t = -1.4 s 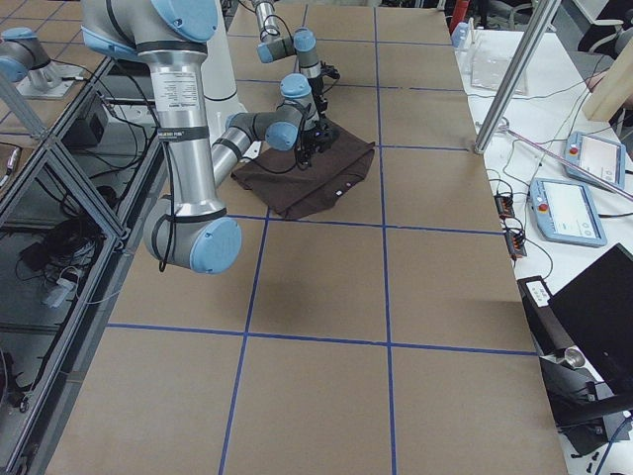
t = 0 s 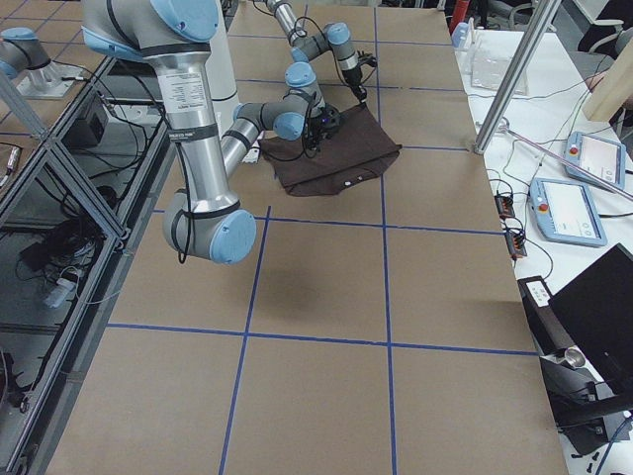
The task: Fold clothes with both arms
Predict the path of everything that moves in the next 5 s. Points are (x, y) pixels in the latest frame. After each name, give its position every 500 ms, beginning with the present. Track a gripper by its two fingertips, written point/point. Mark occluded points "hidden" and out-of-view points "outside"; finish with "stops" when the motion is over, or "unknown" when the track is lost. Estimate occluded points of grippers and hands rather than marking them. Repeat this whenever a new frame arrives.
dark brown shirt: (333, 152) (344, 149) (354, 146) (363, 143) stops
robot's left gripper: (376, 106)/(376, 107) (414, 110)/(415, 110) (405, 100)/(410, 102) (396, 92)/(401, 92) stops
robot's right gripper: (337, 129)/(321, 147) (344, 123)/(329, 142) (352, 130)/(339, 148) (343, 139)/(338, 155) (328, 142)/(328, 154) (318, 148)/(319, 159) (317, 155)/(318, 165) (314, 167)/(317, 178) (314, 172)/(319, 183) (316, 152)/(322, 163) (316, 150)/(322, 160)

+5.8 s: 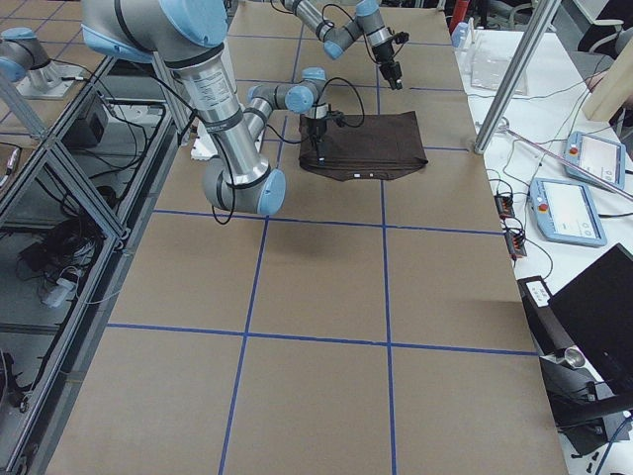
robot's right gripper: (315, 156)/(321, 166) (314, 166)/(321, 176) (316, 160)/(320, 172) (317, 150)/(310, 165) (314, 155)/(309, 163) (314, 160)/(307, 166) (312, 161)/(304, 169) (310, 162)/(301, 170) (310, 162)/(302, 169) (310, 160)/(303, 167) (306, 162)/(305, 163)

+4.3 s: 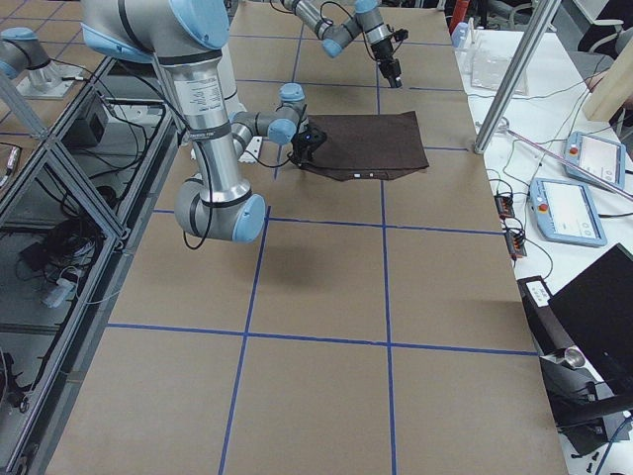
dark brown shirt: (362, 145) (362, 145) (362, 145) (358, 146) (356, 146) (355, 146) (355, 146) (355, 146) (353, 146) (345, 144) (337, 142)
robot's left gripper: (394, 89)/(399, 88) (394, 89)/(399, 88) (392, 90)/(397, 90) (362, 96)/(369, 95) (322, 101)/(329, 102) (304, 109)/(311, 112) (300, 112)/(307, 115) (297, 114)/(304, 117) (298, 116)/(300, 117) (298, 113)/(298, 113) (287, 95)/(288, 95)
robot's right gripper: (310, 161)/(302, 169) (307, 162)/(304, 164) (305, 160)/(305, 160) (301, 152)/(301, 153) (297, 152)/(296, 152) (297, 152)/(296, 152) (297, 152)/(296, 152) (297, 151)/(296, 152) (296, 151)/(296, 152) (296, 151)/(296, 152) (283, 142)/(283, 143)

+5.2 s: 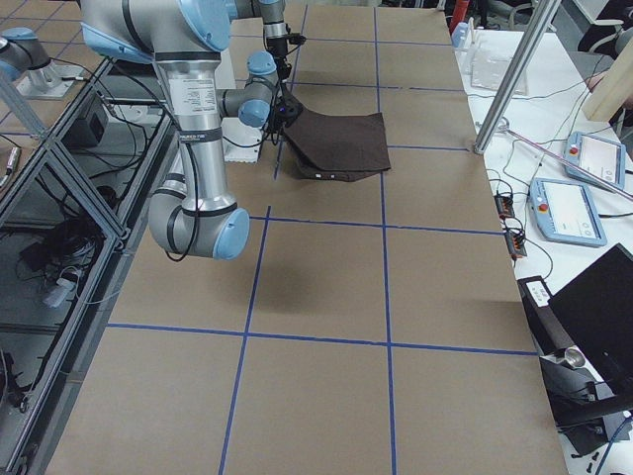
dark brown shirt: (333, 142) (341, 143) (348, 144) (354, 145) stops
robot's left gripper: (284, 91)/(284, 91) (300, 90)/(300, 90) (341, 92)/(342, 92) (364, 103)/(364, 103) (382, 103)/(384, 105) (380, 91)/(389, 93) (372, 78)/(378, 80) (384, 41)/(382, 49) outside/(395, 7) outside outside/(361, 0)
robot's right gripper: (281, 135)/(281, 135) (309, 130)/(308, 131) (351, 135)/(350, 136) (375, 145)/(375, 146) (388, 155)/(385, 159) (401, 138)/(391, 156) (398, 151)/(389, 169) (416, 201)/(412, 226) (413, 268)/(418, 299) (388, 298)/(395, 332) (385, 302)/(389, 336)

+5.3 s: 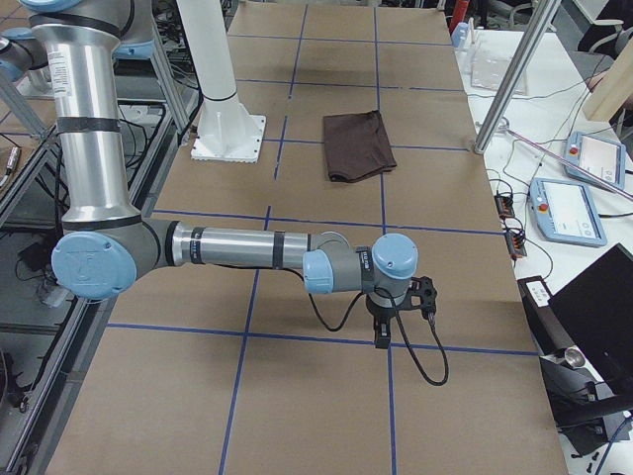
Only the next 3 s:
robot's left gripper: outside/(357, 2) outside outside outside stops
robot's right gripper: (378, 307)/(380, 341) (373, 294)/(374, 328) (371, 283)/(372, 316) stops

